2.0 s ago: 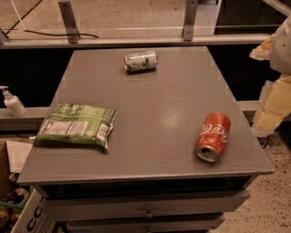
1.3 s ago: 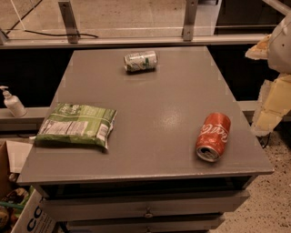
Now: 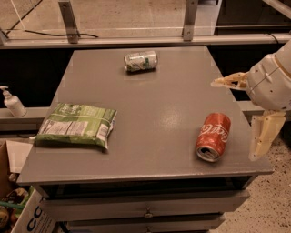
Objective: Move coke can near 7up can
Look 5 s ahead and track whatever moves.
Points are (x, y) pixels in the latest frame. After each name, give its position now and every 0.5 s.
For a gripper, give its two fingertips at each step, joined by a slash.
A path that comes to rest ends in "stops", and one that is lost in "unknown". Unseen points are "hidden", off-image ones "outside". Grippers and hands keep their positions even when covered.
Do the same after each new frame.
red coke can: (213, 137) (213, 137) (213, 137) (213, 137) (213, 137) (212, 136) (210, 134) (207, 126) (206, 107) (206, 104) (205, 93)
robot gripper: (211, 84)/(252, 159) (208, 82)/(251, 155) (202, 85)/(248, 153) (193, 90)/(245, 151) (184, 95)/(241, 150) (187, 105)/(237, 153) (193, 118)/(220, 148) (194, 111)/(217, 140) (196, 94)/(218, 121) (197, 91)/(218, 118) (198, 81)/(216, 106)

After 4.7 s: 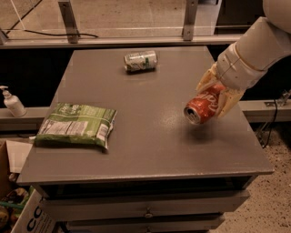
red coke can: (206, 103) (204, 87) (203, 71) (197, 62) (188, 57) (181, 57) (175, 57) (171, 57) (169, 55) (170, 54) (174, 56)
robot gripper: (197, 91)/(218, 117) (198, 76)/(215, 100) (199, 61)/(212, 83) (195, 52)/(205, 74) (187, 46)/(194, 68) (180, 46)/(187, 68) (173, 46)/(180, 67) (168, 46)/(175, 66) (167, 44)/(174, 65) (167, 39)/(174, 68) (169, 29)/(179, 78)

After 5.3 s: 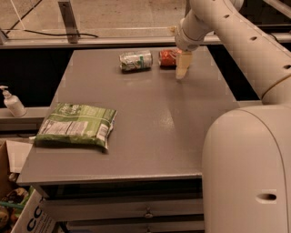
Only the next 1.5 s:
robot gripper: (169, 29)/(179, 79) (180, 26)/(187, 77) (197, 20)/(201, 74) (211, 16)/(211, 72)

